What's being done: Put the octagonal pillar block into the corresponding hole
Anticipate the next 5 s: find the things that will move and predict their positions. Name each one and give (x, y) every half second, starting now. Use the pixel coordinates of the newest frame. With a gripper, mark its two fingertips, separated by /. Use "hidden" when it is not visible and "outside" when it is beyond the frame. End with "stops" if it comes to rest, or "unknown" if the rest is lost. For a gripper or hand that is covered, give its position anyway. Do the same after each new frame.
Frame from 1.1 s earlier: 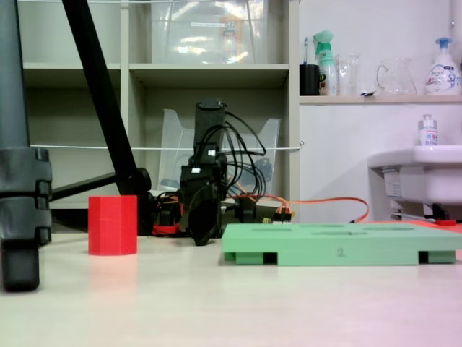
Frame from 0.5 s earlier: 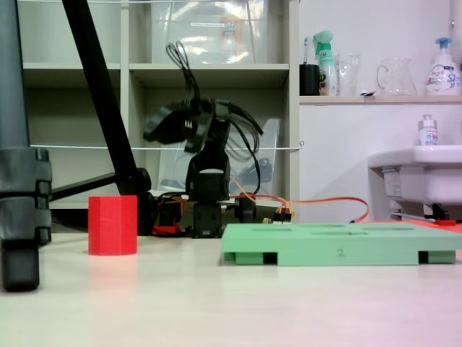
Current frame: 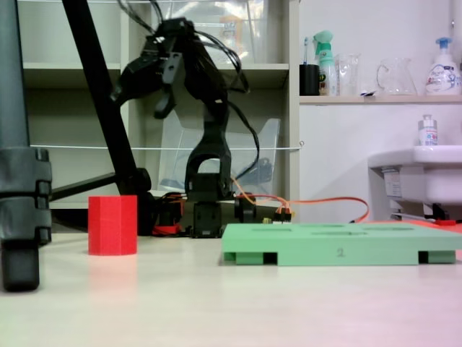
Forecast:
red octagonal pillar block: (113, 225) (113, 225) (115, 225) (119, 224) (142, 194) (243, 166) (328, 171) (375, 187) (384, 200) (387, 209) (386, 210)
gripper: (115, 113)/(150, 117) (97, 177)/(145, 179) (87, 212)/(137, 213) (97, 221)/(140, 220) (114, 204)/(154, 204) (232, 135)/(270, 130) (328, 168)/(367, 155) (351, 184)/(390, 168) (361, 195)/(399, 181) (365, 207)/(403, 194) (359, 210)/(399, 196)

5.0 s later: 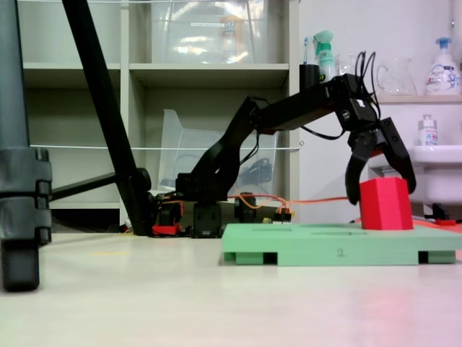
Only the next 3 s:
red octagonal pillar block: (386, 210) (387, 218) (388, 226) stops
gripper: (359, 210)/(399, 196) (348, 217)/(397, 199) (344, 154)/(387, 133) (180, 81)/(221, 86) (162, 114)/(182, 139) (186, 208)/(192, 234) (188, 227)/(193, 248)

